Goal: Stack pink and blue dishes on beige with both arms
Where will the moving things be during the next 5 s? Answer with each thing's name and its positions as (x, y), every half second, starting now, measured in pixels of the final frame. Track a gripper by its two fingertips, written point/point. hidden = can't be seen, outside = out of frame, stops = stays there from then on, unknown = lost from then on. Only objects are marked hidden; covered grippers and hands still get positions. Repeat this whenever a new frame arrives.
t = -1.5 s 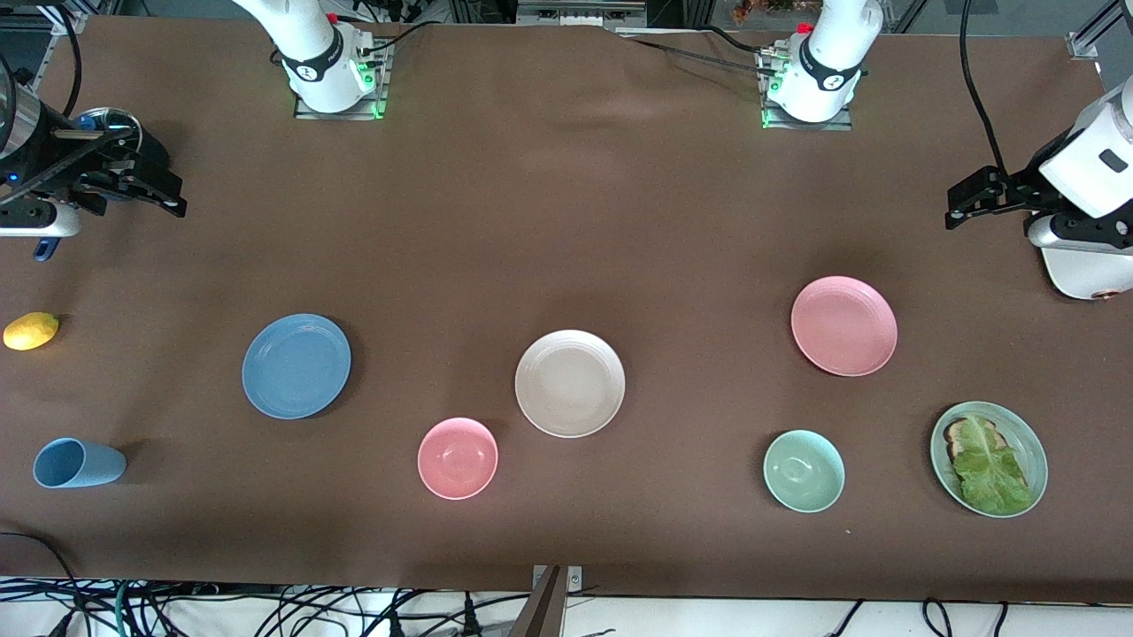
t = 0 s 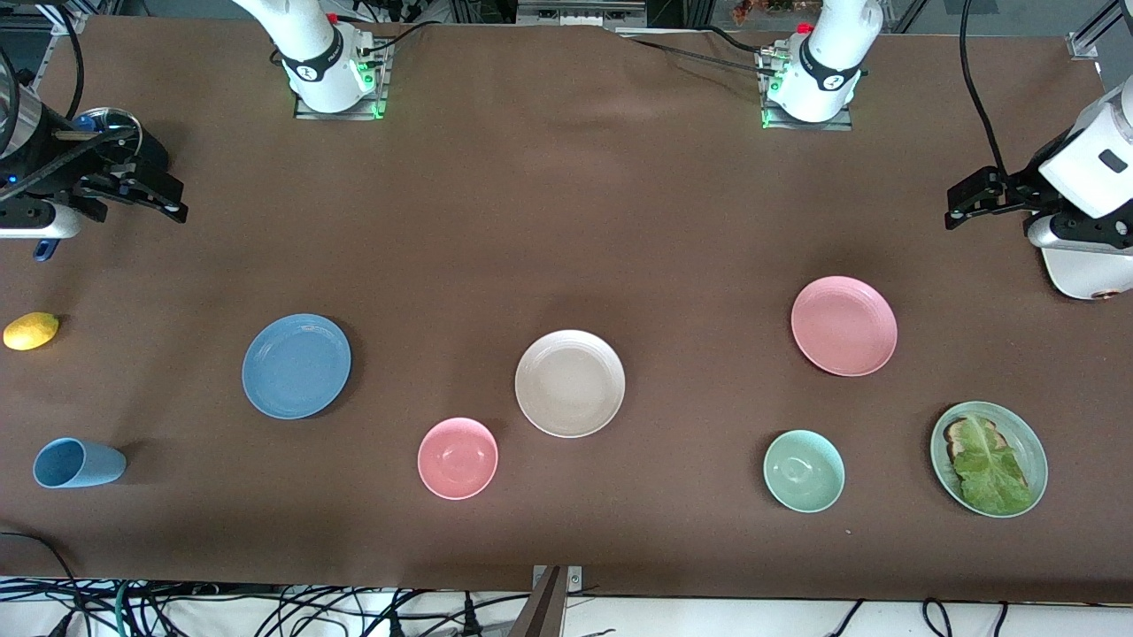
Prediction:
robot's left gripper: (949, 222)/(1022, 229) (947, 224)/(1019, 231) (952, 225)/(1025, 232) (953, 230)/(1025, 236) (957, 241)/(1028, 246) (953, 249)/(1024, 254) (940, 284)/(1006, 287) (932, 311)/(994, 312) (929, 316)/(988, 317) (940, 329)/(996, 327) (902, 344)/(951, 342)

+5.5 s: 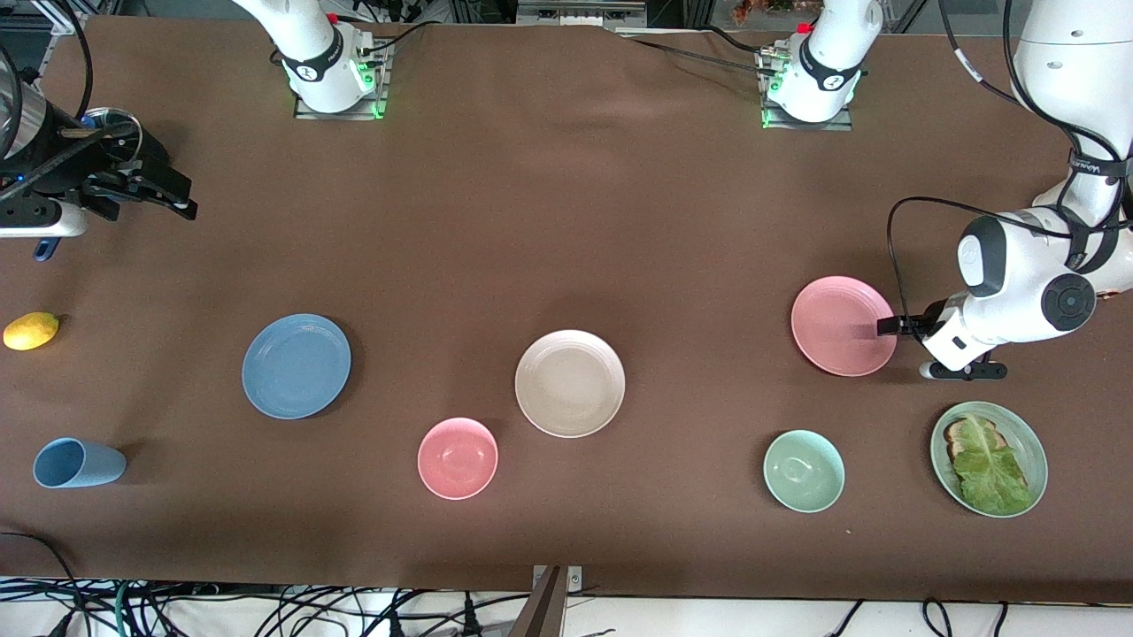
pink plate: (844, 326) (844, 326) (839, 328) (832, 332) (769, 338) (681, 345) (613, 363) (588, 381) (573, 382) stops
robot's left gripper: (882, 331)/(928, 332) (882, 324)/(920, 324) (889, 325)/(895, 326) (887, 325)/(890, 325) (839, 337)/(842, 337) (729, 334)/(731, 333) (663, 346)/(665, 346) (635, 360)/(637, 360) (626, 371)/(646, 366) (658, 376)/(705, 360) (760, 358)/(811, 350)
robot's right gripper: (119, 214)/(191, 213) (116, 214)/(187, 214) (113, 214)/(184, 215) (108, 214)/(180, 215) (122, 230)/(190, 232) (125, 238)/(194, 236) (130, 263)/(199, 257) (177, 323)/(239, 317) (188, 370)/(244, 367) (216, 380)/(265, 378) (217, 377)/(263, 373)

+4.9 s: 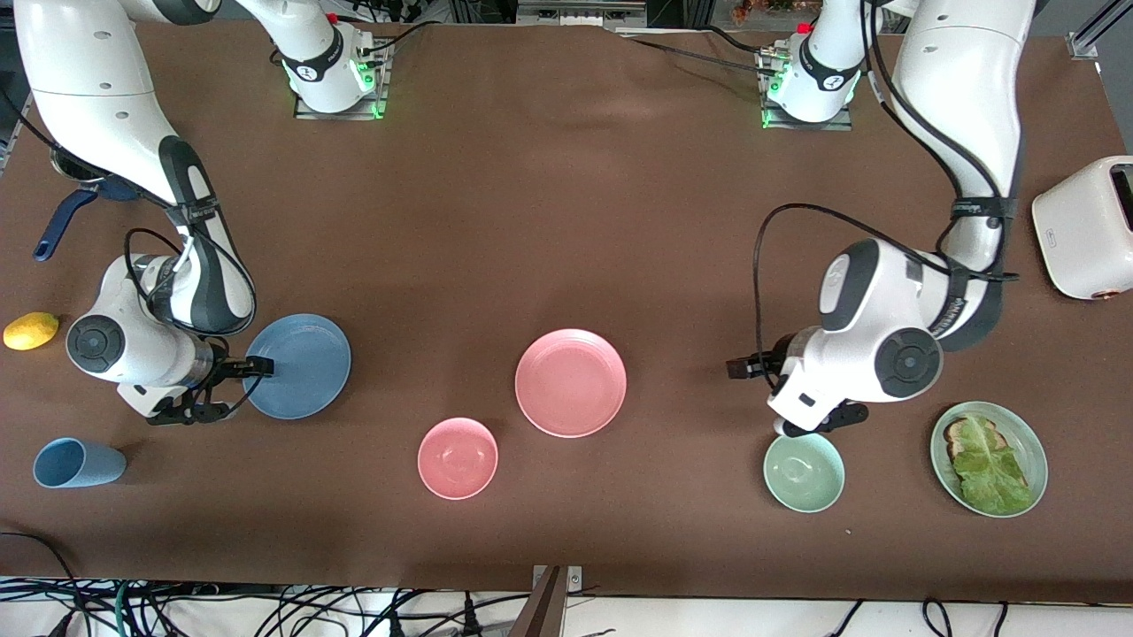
blue plate: (296, 366) (295, 367) (291, 374) (291, 377) (369, 372) (506, 385) (542, 389) (568, 379) stops
robot's left gripper: (734, 365)/(784, 354) (807, 343)/(859, 337) (893, 323)/(951, 316) (941, 267)/(1005, 262) (950, 241)/(1017, 238) (954, 232)/(1022, 229) (958, 235)/(1026, 232) (953, 235)/(1021, 233) (952, 235)/(1020, 233) (953, 239)/(1020, 236) (959, 242)/(1027, 239)
robot's right gripper: (217, 377)/(265, 373) (235, 376)/(257, 374) (246, 373)/(250, 372) (224, 382)/(226, 382) (301, 376)/(304, 375) (444, 377)/(447, 377) (486, 374)/(489, 374) (513, 362)/(515, 363) (515, 364)/(517, 365) (516, 364)/(518, 365) (524, 362)/(526, 363)

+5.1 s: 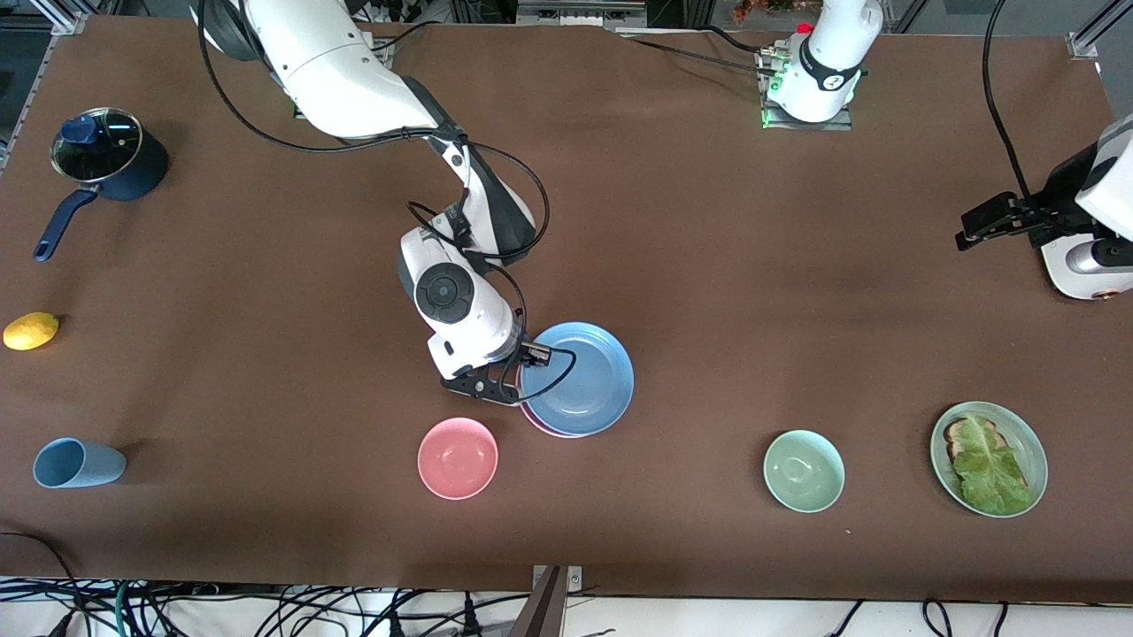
robot's right gripper: (524, 362)/(526, 363) (520, 361)/(526, 363) (511, 365)/(527, 368) (449, 380)/(494, 388) (321, 351)/(383, 355) (197, 277)/(263, 279) (117, 238)/(185, 239) (104, 227)/(176, 228) (112, 232)/(183, 233) stops

